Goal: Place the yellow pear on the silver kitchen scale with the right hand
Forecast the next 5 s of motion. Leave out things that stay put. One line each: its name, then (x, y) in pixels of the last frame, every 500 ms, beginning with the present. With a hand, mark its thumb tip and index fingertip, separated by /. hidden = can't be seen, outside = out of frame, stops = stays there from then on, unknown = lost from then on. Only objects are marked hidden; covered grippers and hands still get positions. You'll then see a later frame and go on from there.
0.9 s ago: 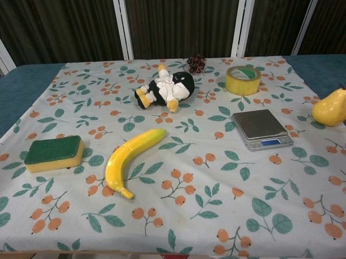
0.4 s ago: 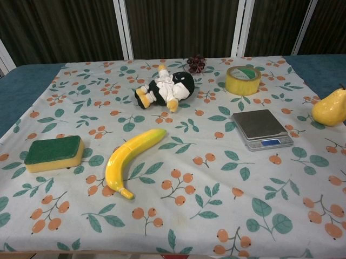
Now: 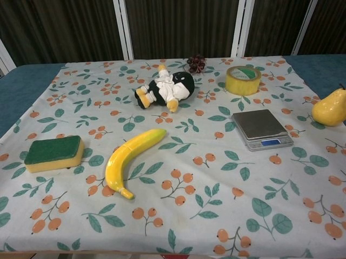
yellow pear: (330, 108) (330, 108) (330, 108) (332, 105) (320, 86) (283, 99) (277, 107) (274, 114) stops
black and silver robot hand: outside outside (341, 119)/(334, 83) (336, 117)/(341, 85) (323, 100)/(329, 67) (290, 113)/(287, 80) (284, 120)/(280, 88) (284, 127)/(276, 91) (289, 126)/(274, 78) outside outside

